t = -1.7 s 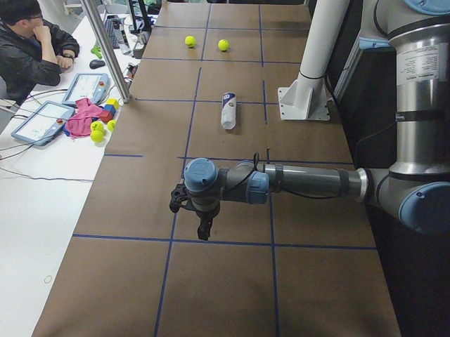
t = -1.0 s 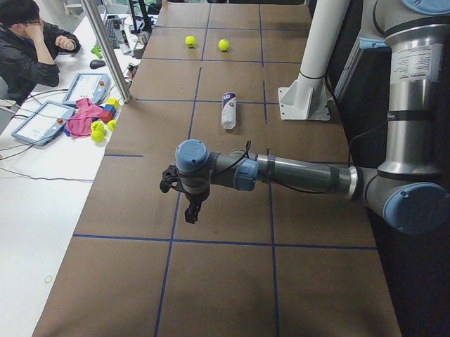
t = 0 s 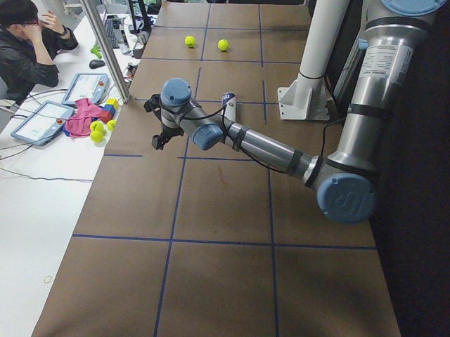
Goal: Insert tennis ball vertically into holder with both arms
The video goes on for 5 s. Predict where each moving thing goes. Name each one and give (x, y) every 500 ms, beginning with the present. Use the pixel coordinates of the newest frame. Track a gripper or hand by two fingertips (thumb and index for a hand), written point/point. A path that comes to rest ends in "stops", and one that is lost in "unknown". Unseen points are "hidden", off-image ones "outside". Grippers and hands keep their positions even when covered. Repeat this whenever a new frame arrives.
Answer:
hand on the right: (41, 22)/(44, 15) (41, 22)/(45, 14) (41, 22)/(46, 14) (42, 22)/(46, 15) (42, 22)/(46, 15) (42, 22)/(46, 15) (42, 22)/(46, 15) (42, 22)/(46, 15) (45, 24)/(48, 18) (47, 26)/(49, 22) (47, 26)/(48, 23)
robot's left gripper: (161, 149)/(179, 136) (176, 108)/(195, 102) (194, 89)/(212, 86) (208, 84)/(225, 82) (219, 85)/(235, 86) (221, 90)/(236, 92) (221, 92)/(236, 94) (223, 95)/(238, 98) (222, 100)/(237, 102) stops

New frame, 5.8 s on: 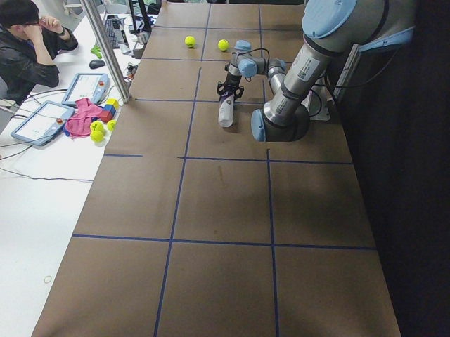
clear tennis ball can: (226, 109) (223, 89) (220, 69) (219, 59) (217, 55) (217, 64) (217, 75) (217, 85) stops
hand on the left: (29, 29)/(34, 23) (30, 29)/(35, 23) (31, 29)/(36, 24) (31, 29)/(37, 24) (31, 29)/(37, 24) (31, 29)/(36, 24) (30, 29)/(36, 24) (30, 29)/(35, 24) (28, 29)/(34, 24) (24, 30)/(30, 25) (20, 31)/(24, 26)
hand on the right: (41, 23)/(41, 19) (42, 23)/(42, 18) (43, 23)/(43, 18) (44, 23)/(44, 19) (44, 24)/(44, 20) (44, 25)/(44, 21) (44, 26)/(44, 23) (44, 27)/(44, 24) (52, 28)/(54, 29) outside outside
robot's left gripper: (220, 100)/(232, 103) (216, 77)/(228, 80) (212, 51)/(225, 52) (210, 41)/(223, 39) (208, 41)/(222, 37) (204, 62)/(217, 58) (206, 74)/(219, 69) stops
robot's right gripper: outside outside outside outside outside outside outside outside (222, 1)/outside (215, 16)/(212, 10) (214, 32)/(211, 25)

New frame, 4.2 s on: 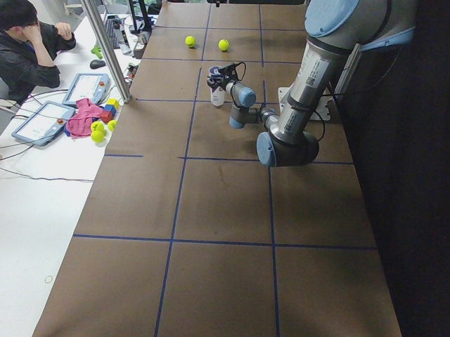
yellow tennis ball: (224, 45) (224, 45) (224, 45) (224, 45) (223, 45) (223, 45) (220, 41) (217, 37) (215, 43) (212, 50) (211, 58)
hand on the left: (27, 29)/(33, 24) (22, 30)/(27, 25) (17, 31)/(21, 27) (15, 36)/(18, 34) (17, 54)/(21, 56) (19, 71)/(24, 77) (24, 78)/(30, 81) (29, 83)/(36, 82) (29, 86)/(36, 84) (29, 87)/(35, 86) (28, 88)/(34, 88)
hand on the right: (56, 28)/(59, 32) outside outside outside outside (44, 52)/(49, 54) (48, 52)/(53, 54) (53, 53)/(58, 54) (53, 53)/(57, 55) stops
robot's right gripper: (217, 7)/(214, 2) (213, 25)/(211, 18) (216, 37)/(213, 30) (221, 42)/(218, 36) (224, 47)/(221, 41) (225, 50)/(222, 45) (223, 48)/(220, 43) (219, 43)/(217, 39) (216, 41)/(215, 37) (207, 53)/(209, 48) (211, 62)/(212, 56)

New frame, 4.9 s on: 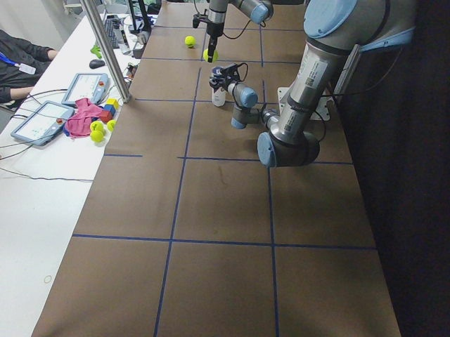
yellow tennis ball: (210, 55) (213, 70) (216, 84) (219, 98) stops
robot's right gripper: (210, 61)/(212, 55) (215, 68)/(217, 61) (217, 69)/(218, 62) (217, 68)/(219, 59) (214, 56)/(215, 47) (201, 35)/(200, 26) (192, 23)/(189, 15) (186, 31)/(183, 24) (192, 38)/(187, 31) (194, 43)/(190, 35) (196, 45)/(191, 38)

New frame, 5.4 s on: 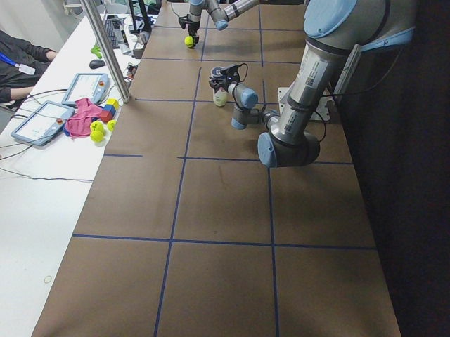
yellow tennis ball: (190, 41) (190, 40) (191, 39) (195, 41) (209, 47) (213, 50) (216, 52) (218, 57) (219, 69) (220, 82) (220, 88)
robot's right gripper: (194, 46)/(191, 39) (189, 43)/(186, 38) (188, 43)/(186, 38) (201, 45)/(199, 40) (214, 52)/(212, 47) (222, 60)/(220, 55) (222, 60)/(221, 55) (222, 60)/(220, 55) (223, 60)/(221, 53) (222, 57)/(220, 49) (216, 50)/(214, 43)

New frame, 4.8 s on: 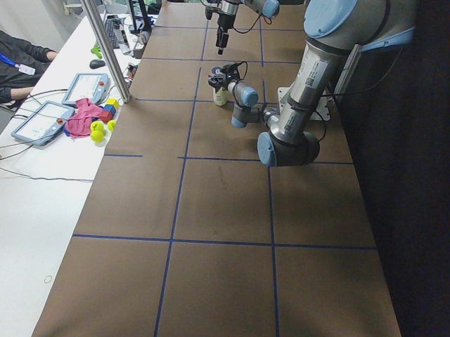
robot's left gripper: (209, 76)/(223, 70) (207, 73)/(221, 67) (208, 67)/(222, 61) (207, 58)/(222, 51) (205, 45)/(219, 39) (198, 42)/(213, 38) (186, 53)/(201, 50) (174, 67)/(190, 67) (169, 77)/(186, 79) (158, 88)/(177, 91) (143, 114)/(163, 110)
robot's right gripper: (219, 53)/(217, 46) (213, 47)/(211, 39) (209, 41)/(207, 33) (206, 33)/(203, 25) (203, 20)/(199, 12) (207, 6)/outside outside outside outside stops

